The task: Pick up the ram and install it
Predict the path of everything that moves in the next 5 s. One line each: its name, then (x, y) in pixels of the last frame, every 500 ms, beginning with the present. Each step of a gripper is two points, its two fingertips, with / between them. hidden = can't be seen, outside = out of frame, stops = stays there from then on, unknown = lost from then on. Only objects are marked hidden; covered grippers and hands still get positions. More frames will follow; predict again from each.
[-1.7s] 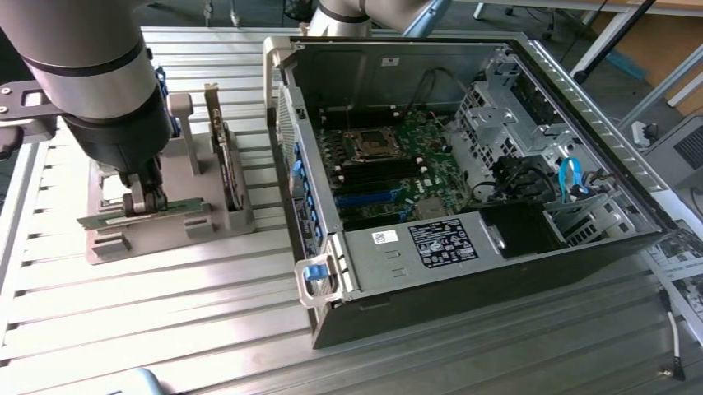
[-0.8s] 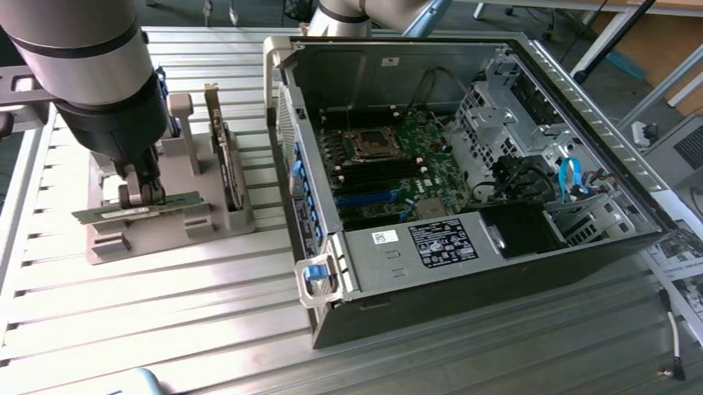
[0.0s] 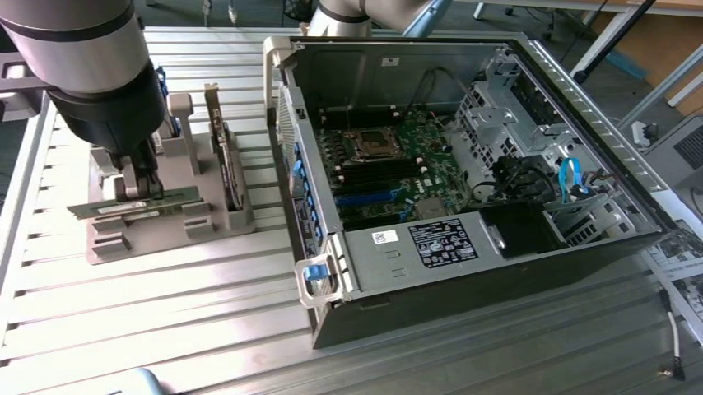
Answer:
green RAM stick: (134, 203) (132, 199) (130, 194) (127, 190) (125, 185) (122, 180) (119, 173) (115, 167) (112, 161) (109, 156) (106, 150)
gripper: (154, 194)/(154, 195) (152, 191)/(153, 192) (151, 188)/(151, 189) (149, 183)/(149, 184) (147, 176)/(147, 178) (145, 170)/(145, 171) (142, 163)/(143, 165) (140, 156)/(140, 158) (138, 149)/(138, 150) (135, 142)/(135, 143) (134, 137)/(134, 138)

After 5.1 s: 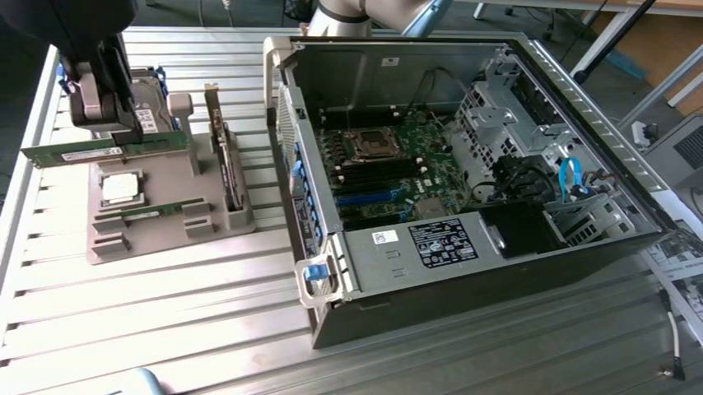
green RAM stick: (105, 149) (102, 143) (99, 139) (98, 136) (100, 136) (105, 136) (116, 134) (125, 134) (136, 134) (149, 133) (157, 132)
gripper: (133, 136)/(133, 137) (131, 130)/(132, 132) (129, 124)/(129, 126) (128, 122)/(128, 123) (129, 122)/(129, 123) (134, 121)/(134, 123) (144, 121)/(144, 122) (154, 120)/(154, 122) (165, 120)/(165, 121) (176, 119)/(176, 120) (184, 118)/(184, 120)

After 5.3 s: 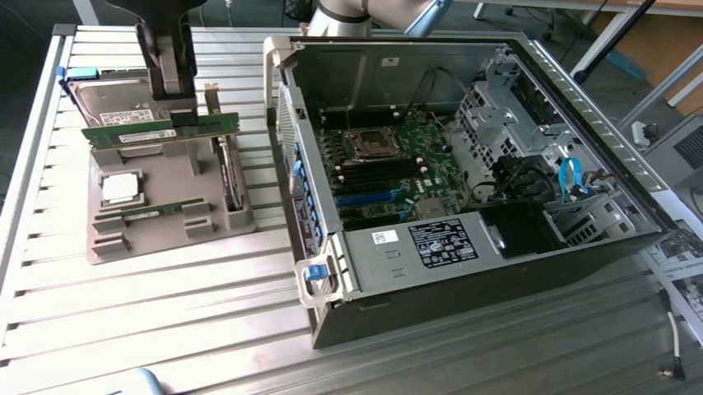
green RAM stick: (161, 132) (167, 131) (172, 131) (181, 130) (190, 129) (198, 128) (205, 127) (214, 127) (224, 127) (235, 126) (246, 126)
gripper: (188, 118)/(189, 119) (195, 118)/(195, 119) (201, 117)/(201, 119) (209, 117)/(209, 118) (216, 116)/(217, 117) (223, 116)/(223, 117) (230, 115)/(231, 117) (239, 115)/(239, 116) (248, 114)/(248, 116) (256, 114)/(256, 115) (268, 113)/(269, 114)

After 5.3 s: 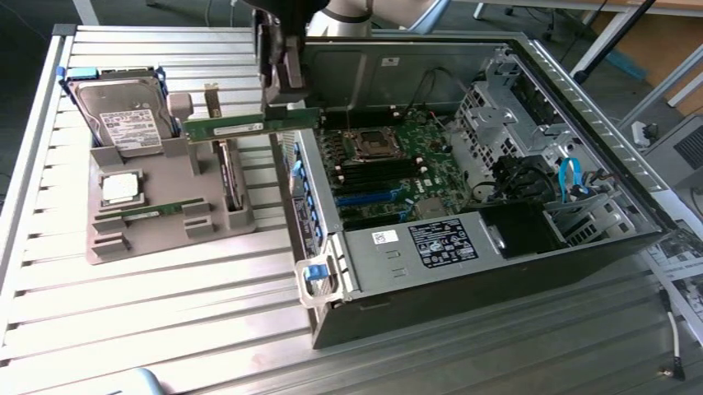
green RAM stick: (253, 125) (264, 124) (274, 124) (283, 123) (294, 122) (304, 122) (314, 122) (324, 121) (334, 120) (344, 120) (354, 119)
gripper: (275, 113)/(276, 114) (286, 112)/(286, 114) (296, 112)/(297, 113) (306, 111)/(306, 112) (316, 111)/(316, 112) (326, 110)/(327, 111) (335, 110)/(336, 111) (345, 109)/(346, 110) (354, 109)/(354, 110) (363, 108)/(363, 109) (373, 108)/(373, 109)

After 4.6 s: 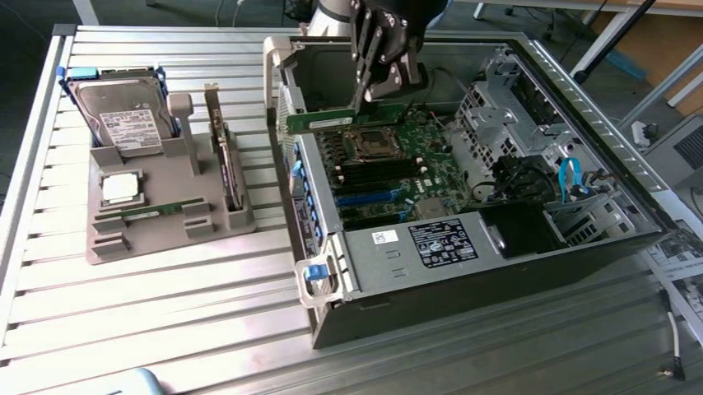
green RAM stick: (346, 120) (356, 119) (365, 119) (373, 118) (377, 118) (377, 118) (380, 118) (386, 118) (392, 118) (398, 117) (404, 117)
gripper: (365, 108)/(365, 109) (375, 108)/(375, 109) (384, 107)/(385, 108) (392, 107)/(393, 108) (398, 106)/(398, 108) (397, 106)/(398, 107) (397, 107)/(398, 108) (398, 107)/(398, 108) (405, 107)/(406, 108) (416, 106)/(417, 107) (425, 106)/(426, 107)

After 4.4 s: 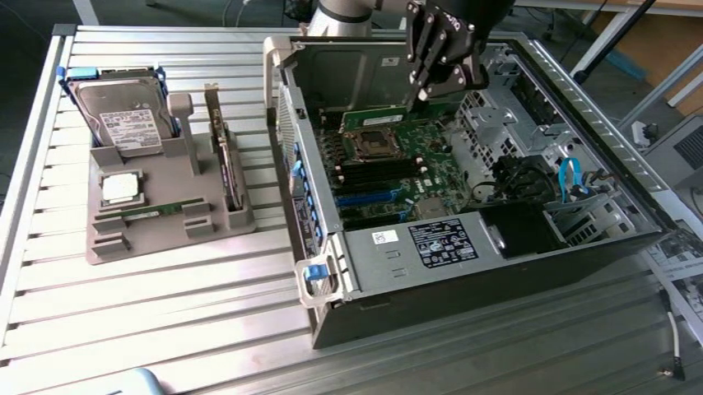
green RAM stick: (397, 117) (403, 117) (409, 117) (415, 116) stops
gripper: (414, 106)/(415, 107) (424, 106)/(424, 107) (426, 106)/(426, 107) (434, 105)/(434, 106) (441, 105)/(441, 106) stops

